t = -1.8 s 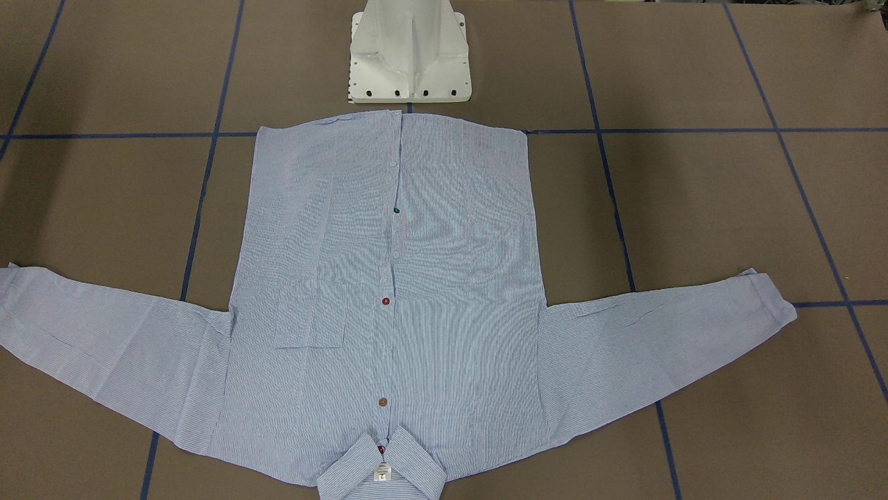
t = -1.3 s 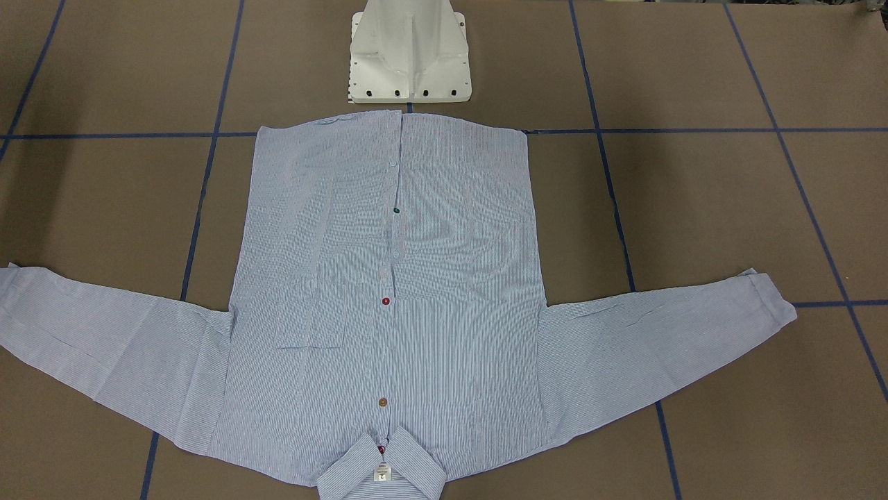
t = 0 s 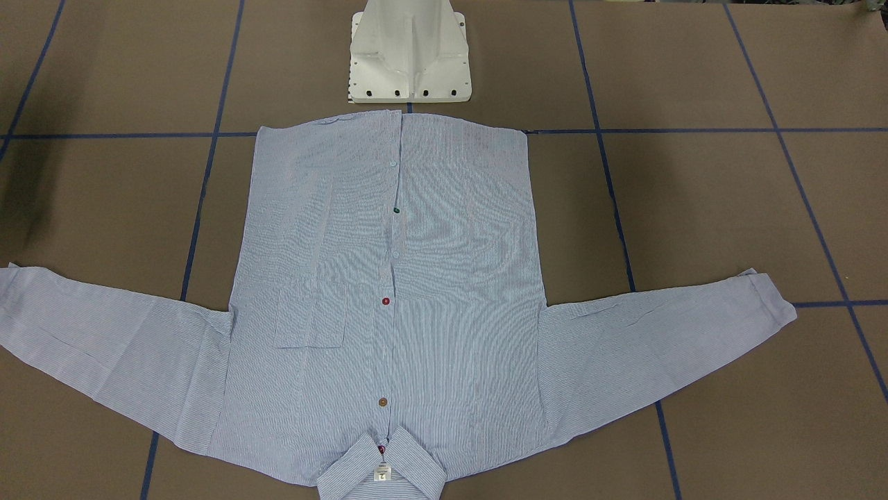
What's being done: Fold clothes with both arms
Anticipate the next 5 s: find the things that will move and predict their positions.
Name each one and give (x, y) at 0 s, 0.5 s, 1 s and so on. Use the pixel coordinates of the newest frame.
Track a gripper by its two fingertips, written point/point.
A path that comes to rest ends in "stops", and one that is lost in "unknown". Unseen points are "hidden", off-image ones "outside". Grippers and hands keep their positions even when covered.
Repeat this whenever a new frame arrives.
robot's right gripper: outside (5, 271)/outside (17, 273)/outside (22, 271)/outside (19, 272)/outside (16, 272)/outside (6, 273)/outside stops

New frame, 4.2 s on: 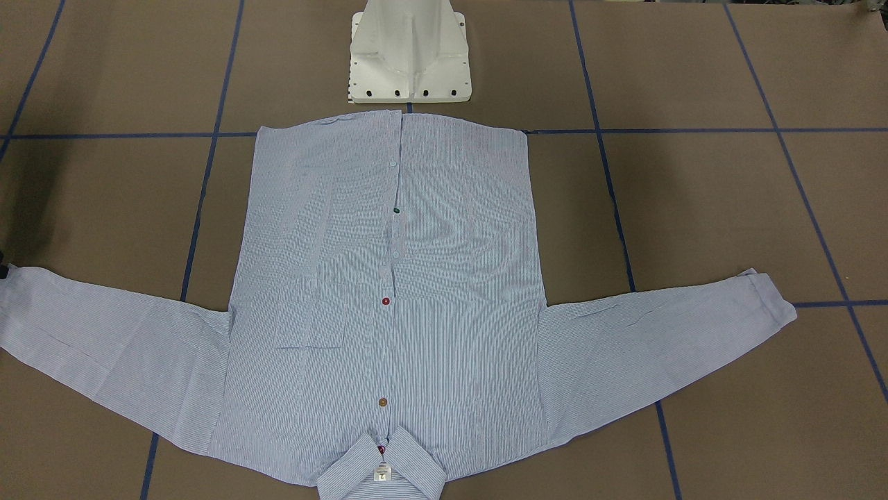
light blue striped shirt: (387, 312) (387, 312) (387, 312) (387, 312) (386, 312) (386, 311) (395, 311) (408, 311) (419, 310) stops
robot's right gripper: (5, 275)/outside (4, 274)/outside (5, 275)/outside outside (1, 276)/(1, 276) (2, 255)/(2, 255) (37, 253)/(37, 253) (155, 266)/(155, 266) (276, 266)/(276, 266) (338, 267)/(338, 267) (391, 271)/(391, 271)

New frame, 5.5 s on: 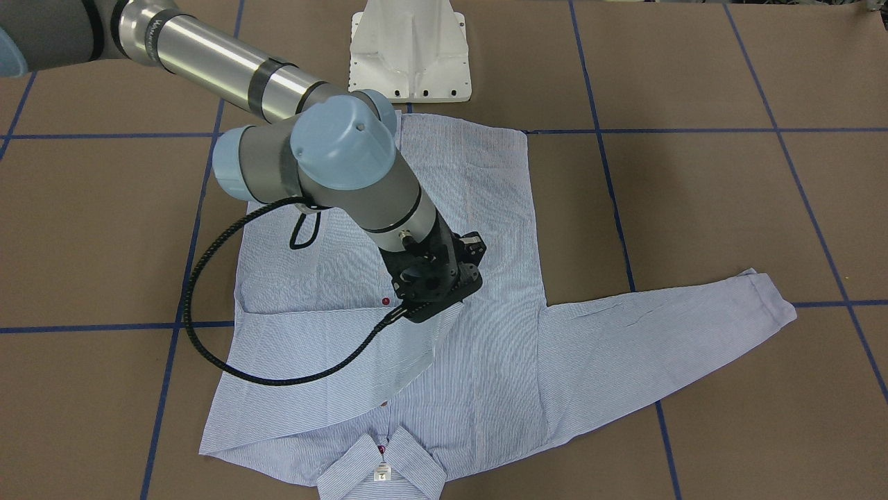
robot's left gripper: outside outside outside outside/(871, 241) (847, 264)/(809, 264) (788, 271)/(757, 278) (781, 275)/(757, 282) (776, 279)/(761, 283) (774, 283)/(762, 287) (767, 286)/(767, 286) (760, 285)/(760, 285)
robot's right gripper: (460, 294)/(460, 294) (483, 298)/(473, 303) (511, 278)/(465, 299) (479, 270)/(423, 285) (385, 266)/(325, 276) (309, 254)/(248, 265) (296, 250)/(235, 261) (296, 250)/(235, 261) (296, 249)/(235, 261) (296, 250)/(234, 261) (284, 249)/(222, 260)

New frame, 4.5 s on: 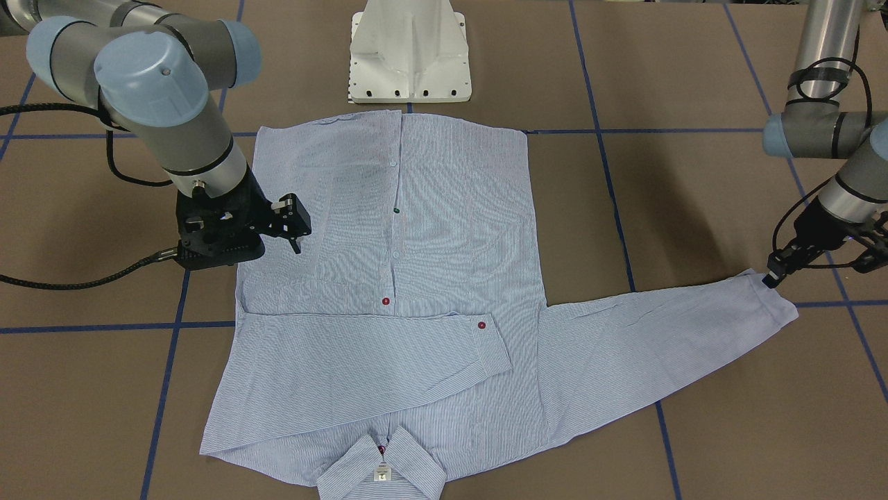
light blue striped shirt: (423, 310) (423, 310) (422, 310) (409, 308) (392, 305) stops
robot's left gripper: (767, 286)/(767, 286) (760, 285)/(760, 285) (734, 284)/(734, 284) (651, 289)/(651, 289) (495, 298)/(495, 298) (396, 306)/(395, 307) (366, 292)/(366, 292) (327, 297)/(326, 297) (298, 266)/(284, 266) (332, 254)/(282, 248) (418, 239)/(370, 231)
robot's right gripper: (296, 250)/(234, 261) (284, 249)/(223, 260) (228, 250)/(166, 261) (143, 238)/(79, 246) (66, 230)/outside (38, 227)/outside (37, 230)/outside (38, 232)/outside (39, 233)/outside (58, 230)/outside (148, 218)/(93, 226)

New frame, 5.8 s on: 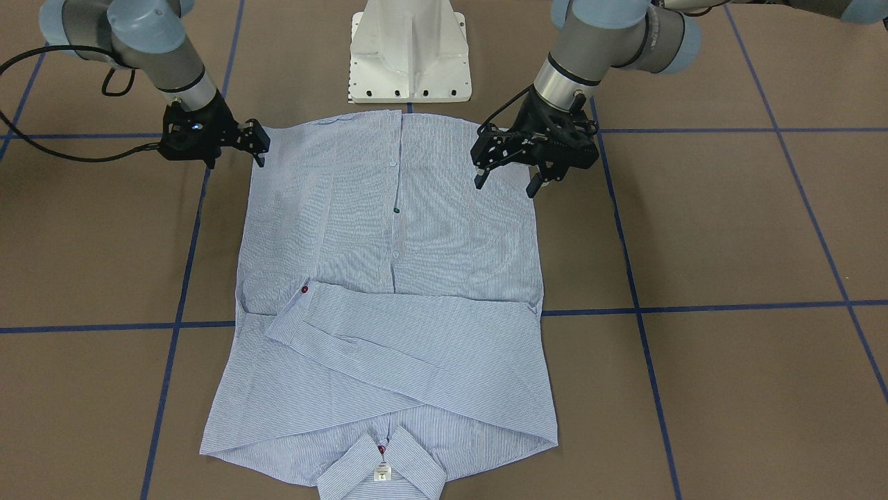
robot's left gripper: (525, 197)/(477, 188) (535, 191)/(488, 182) (535, 191)/(488, 182) (536, 191)/(488, 182) (536, 192)/(488, 183) (536, 192)/(489, 183) (540, 195)/(493, 188) (558, 183)/(515, 179) (538, 153)/(501, 152) (527, 143)/(500, 144) (533, 147)/(507, 148)
robot's right gripper: (261, 166)/(215, 167) (279, 146)/(237, 148) (274, 146)/(243, 148) (271, 145)/(250, 145) (270, 143)/(251, 143) (270, 140)/(252, 141) (264, 140)/(264, 140) stops

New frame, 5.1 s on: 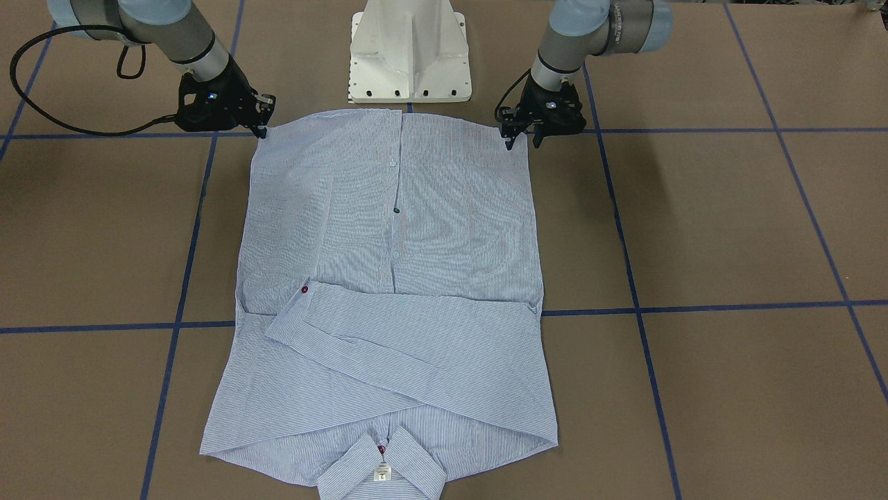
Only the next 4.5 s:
light blue striped shirt: (386, 304) (386, 303) (386, 303) (386, 302) (386, 302) (385, 307) (385, 305) (386, 282) (386, 247) (387, 211)
robot's left gripper: (533, 147)/(508, 148) (532, 147)/(509, 148) (528, 146)/(510, 147) (519, 145)/(518, 145) (526, 147)/(526, 147) (526, 145)/(525, 145) (517, 122)/(517, 122) (523, 100)/(522, 100) (521, 75)/(521, 75) (515, 17)/(515, 17)
robot's right gripper: (263, 137)/(263, 137) (260, 137)/(260, 137) (259, 138)/(259, 138) (258, 138)/(257, 138) (251, 141)/(251, 141) (243, 143)/(243, 143) (244, 138)/(243, 138) (237, 110)/(237, 110) (222, 83)/(222, 83) (208, 43)/(208, 43)

